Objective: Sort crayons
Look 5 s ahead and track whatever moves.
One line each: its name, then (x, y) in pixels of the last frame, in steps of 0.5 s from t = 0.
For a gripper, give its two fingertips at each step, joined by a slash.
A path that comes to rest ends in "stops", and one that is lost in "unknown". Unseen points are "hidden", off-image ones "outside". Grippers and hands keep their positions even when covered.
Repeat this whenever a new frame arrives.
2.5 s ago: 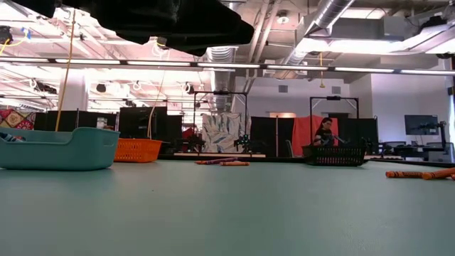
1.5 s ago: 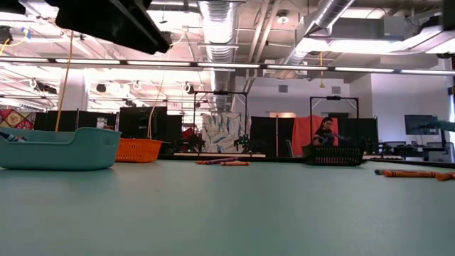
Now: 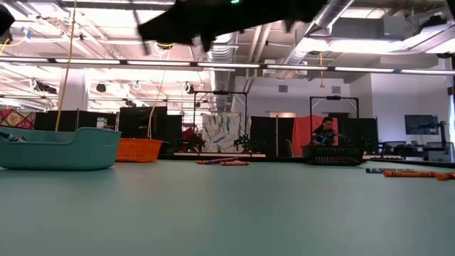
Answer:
blue crayon: (139, 27) (80, 64) hidden hidden hidden hidden hidden hidden hidden hidden hidden
robot's left gripper: outside outside outside outside outside (79, 40)/(64, 41) (130, 49)/(116, 49) (162, 36)/(150, 31) (172, 34)/(162, 29) stops
robot's right gripper: (143, 31)/(143, 31) (86, 70)/(86, 70) (84, 114)/(87, 115) (88, 104)/(100, 105) (239, 95)/(236, 97) (446, 14)/(403, 31) outside outside outside outside outside

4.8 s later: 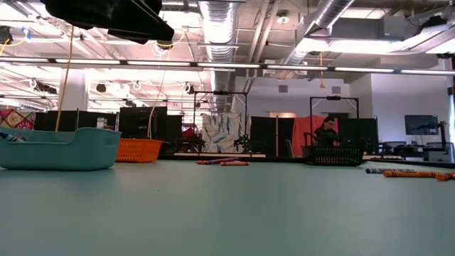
dark orange crayon: hidden hidden hidden hidden hidden hidden hidden hidden (199, 27) (161, 94) (135, 118)
robot's left gripper: (171, 32)/(159, 28) (171, 33)/(158, 28) (172, 28)/(160, 23) outside outside outside outside outside (209, 6)/(209, 6) (169, 95)/(169, 95) (142, 114)/(142, 114)

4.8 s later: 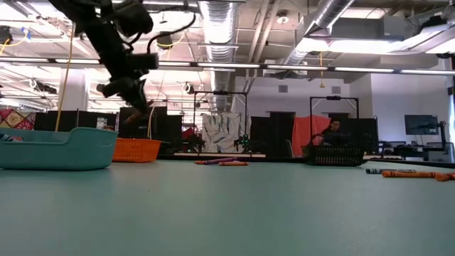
dark orange crayon: (139, 112) (130, 126) hidden hidden hidden hidden hidden hidden hidden hidden hidden
robot's left gripper: (148, 111)/(148, 111) (137, 126)/(137, 126) (138, 139)/(137, 140) (139, 128)/(137, 130) (171, 101)/(168, 101) (199, 53)/(191, 50) outside (206, 31)/(191, 25) (211, 32)/(195, 26) (203, 25)/(184, 17) (203, 25)/(184, 17)
robot's right gripper: outside outside outside (425, 40)/(412, 38) outside outside outside outside outside outside outside

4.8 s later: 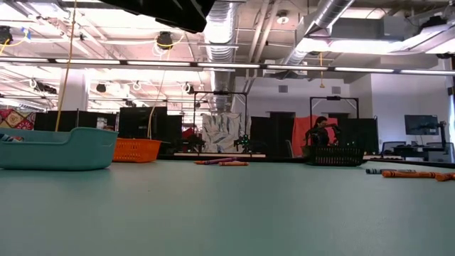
purple crayon: hidden (451, 146) (402, 129) (343, 122) (317, 125) (321, 126) (324, 127) hidden hidden hidden hidden
robot's left gripper: (203, 25)/(184, 17) (205, 27)/(187, 19) (205, 27)/(187, 19) (204, 27)/(187, 19) (203, 29)/(185, 22) (199, 52)/(184, 48) (195, 57)/(181, 53) (205, 54)/(193, 50) (204, 56)/(193, 52) (207, 62)/(198, 62) (208, 65)/(198, 65)
robot's right gripper: outside outside (412, 131)/(412, 131) (334, 120)/(334, 120) (315, 128)/(315, 128) (321, 117)/(321, 117) (329, 130)/(329, 130) (331, 140)/(330, 139) (328, 125)/(327, 122) (344, 93)/(343, 98) (357, 99)/(349, 101)

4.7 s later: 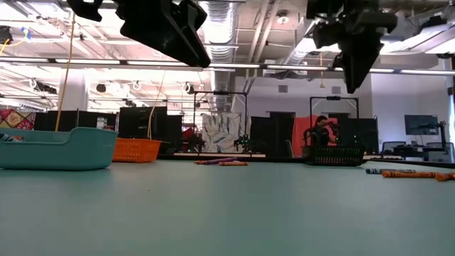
grey-blue crayon: (391, 171) (391, 171) (391, 171) (391, 171) (390, 171) (389, 171) (378, 165) (350, 139) (309, 69) hidden hidden
robot's left gripper: (209, 64)/(199, 63) (203, 66)/(192, 65) (210, 60)/(200, 58) (213, 56)/(204, 53) (210, 59)/(201, 57) (210, 60)/(201, 58) (210, 62)/(201, 61) (222, 56)/(217, 57) (236, 24)/(235, 27) outside outside
robot's right gripper: (355, 87)/(350, 92) (370, 118)/(360, 119) (420, 154)/(410, 153) (391, 163)/(382, 161) (398, 180)/(391, 177) (393, 176)/(393, 176) (384, 167)/(384, 167) (358, 148)/(358, 148) (304, 73)/(304, 73) outside outside

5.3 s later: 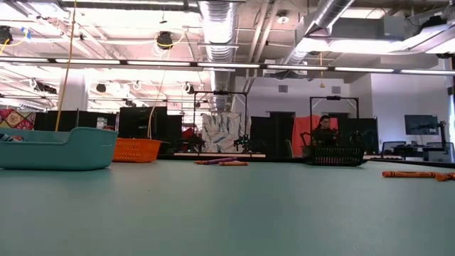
grey-blue crayon: hidden hidden hidden (132, 51) (75, 107) (51, 132) hidden hidden hidden hidden hidden
robot's left gripper: outside outside outside (143, 42)/(142, 42) (92, 108)/(91, 108) (69, 134)/(66, 134) (70, 132)/(59, 134) (126, 69)/(113, 66) (135, 59)/(121, 56) (135, 61)/(121, 57) (141, 53)/(127, 49)
robot's right gripper: outside outside outside (288, 47)/(281, 49) (315, 78)/(306, 77) (331, 91)/(321, 89) (359, 106)/(346, 103) (423, 151)/(402, 147) (415, 167)/(398, 165) (416, 179)/(401, 176) (404, 178)/(403, 178)

